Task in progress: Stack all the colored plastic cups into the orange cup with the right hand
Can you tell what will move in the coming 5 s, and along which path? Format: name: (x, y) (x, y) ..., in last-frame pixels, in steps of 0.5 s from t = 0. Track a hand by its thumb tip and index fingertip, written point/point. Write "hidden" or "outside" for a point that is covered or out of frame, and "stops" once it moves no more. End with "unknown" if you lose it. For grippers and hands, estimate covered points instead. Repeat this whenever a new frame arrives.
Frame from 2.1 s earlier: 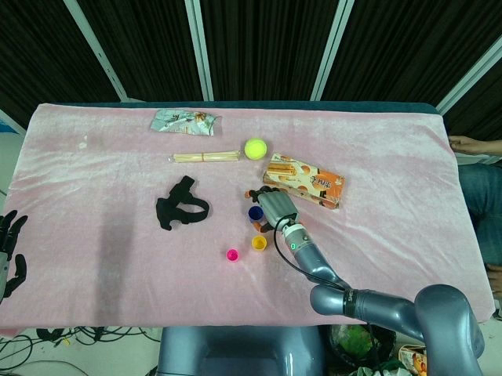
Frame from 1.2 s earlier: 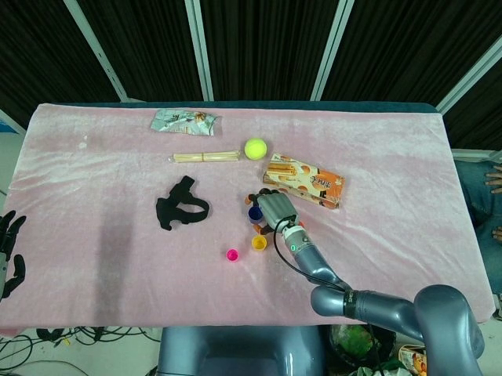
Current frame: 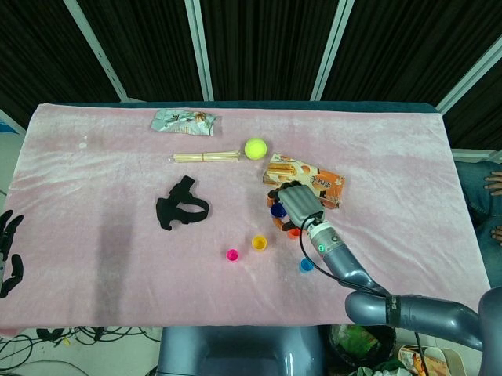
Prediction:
dark blue cup: (278, 211) (289, 221) (296, 224) (297, 226) (296, 228) hidden (296, 228) stops
yellow cup: (259, 243) (259, 243) (259, 243) (259, 243) (259, 243) (259, 243) (259, 243) (257, 237) (273, 222) (291, 217) (296, 221)
right robot hand: (275, 219)/(270, 205) (285, 230)/(280, 216) (293, 234)/(286, 217) (293, 241)/(281, 212) (278, 249)/(264, 214) (267, 255)/(253, 225) (261, 254)/(250, 232) (257, 245)/(250, 232) (272, 230)/(265, 216) (290, 225)/(283, 210) (296, 229)/(289, 214)

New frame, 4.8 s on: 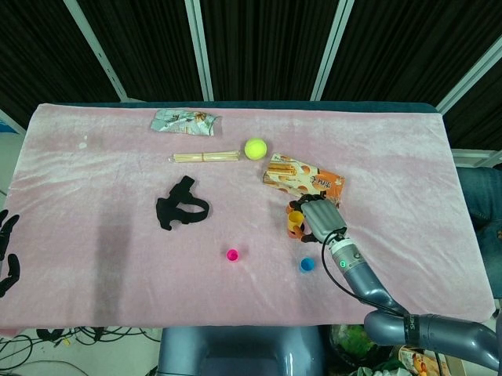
light blue cup: (307, 265) (307, 265) (307, 265) (307, 265) (307, 265) (307, 265) (308, 264) (307, 240) (300, 221) (301, 221) (301, 225)
right robot hand: (295, 227)/(288, 212) (297, 231)/(290, 215) (302, 238)/(293, 201) (308, 265)/(301, 230) (305, 281)/(295, 251) (305, 278)/(298, 257) (306, 273)/(301, 259) (305, 248)/(300, 234) (297, 230)/(291, 215) (299, 229)/(293, 215) (299, 233)/(293, 220)

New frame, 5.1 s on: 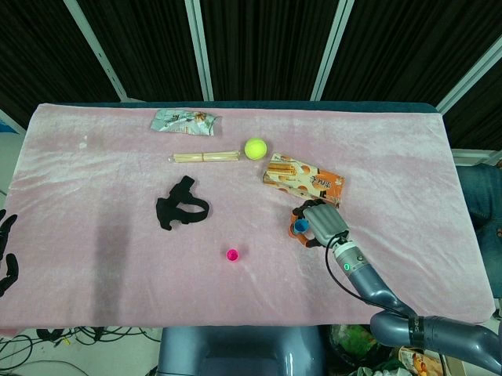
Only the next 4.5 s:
pink cup: (232, 255) (232, 255) (232, 255) (232, 255) (232, 255) (232, 259) (240, 249) (279, 230) (297, 227) (300, 229)
right robot hand: (299, 234)/(293, 221) (293, 242)/(278, 207) (253, 266)/(235, 235) (242, 268)/(225, 240) (237, 267)/(224, 245) (235, 266)/(228, 252) (242, 256)/(237, 242) (281, 237)/(276, 223) (300, 235)/(295, 220) (303, 236)/(297, 222)

